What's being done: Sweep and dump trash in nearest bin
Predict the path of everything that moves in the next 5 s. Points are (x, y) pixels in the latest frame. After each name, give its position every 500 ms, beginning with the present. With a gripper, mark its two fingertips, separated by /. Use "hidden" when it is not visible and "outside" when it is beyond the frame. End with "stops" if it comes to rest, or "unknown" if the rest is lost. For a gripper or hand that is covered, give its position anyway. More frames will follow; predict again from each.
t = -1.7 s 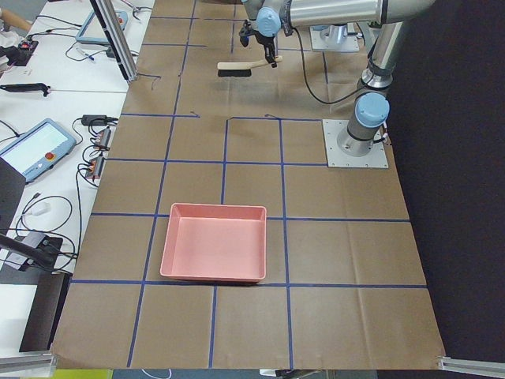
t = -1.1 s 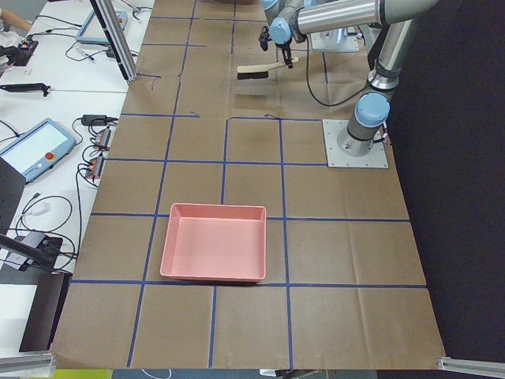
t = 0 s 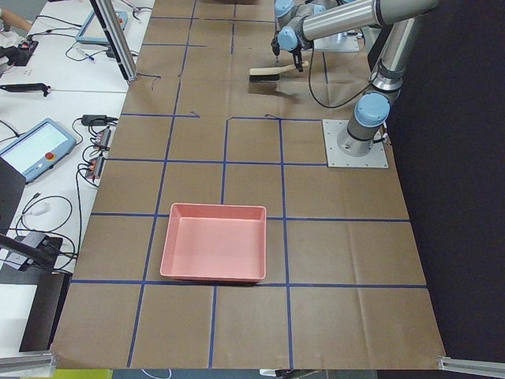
robot's left gripper: (301, 74)/(300, 70) (300, 74)/(299, 70) (299, 75)/(298, 71) (300, 77)/(299, 73) (299, 78)/(298, 72) (290, 73)/(289, 63) (269, 64)/(270, 50) (257, 56)/(259, 41) (254, 57)/(254, 42) stops

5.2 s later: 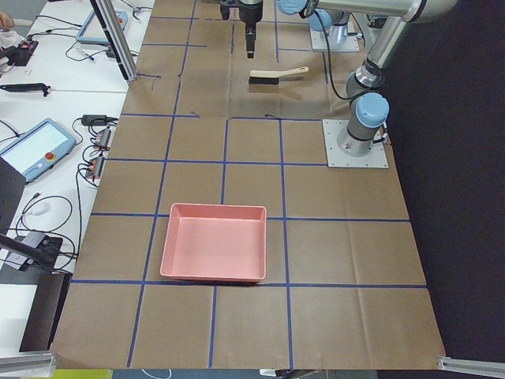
beige dustpan: hidden hidden hidden hidden hidden hidden hidden hidden (196, 7) (199, 21) (201, 41)
robot's right gripper: outside outside outside outside outside outside outside outside (222, 3)/outside (226, 24)/(225, 21) (227, 43)/(226, 39)

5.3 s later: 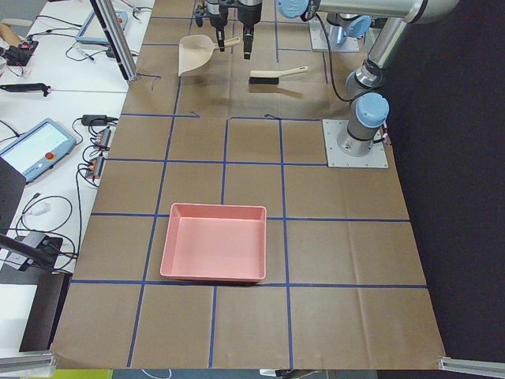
beige dustpan: (199, 53) (198, 59) (198, 64) (198, 70) (199, 72) stops
robot's right gripper: (224, 56)/(223, 52) (225, 71)/(225, 66) (222, 72)/(222, 68) (222, 73)/(222, 69) (223, 75)/(223, 71) (222, 74)/(222, 64) (217, 53)/(219, 42) (222, 26)/(223, 15) outside outside outside

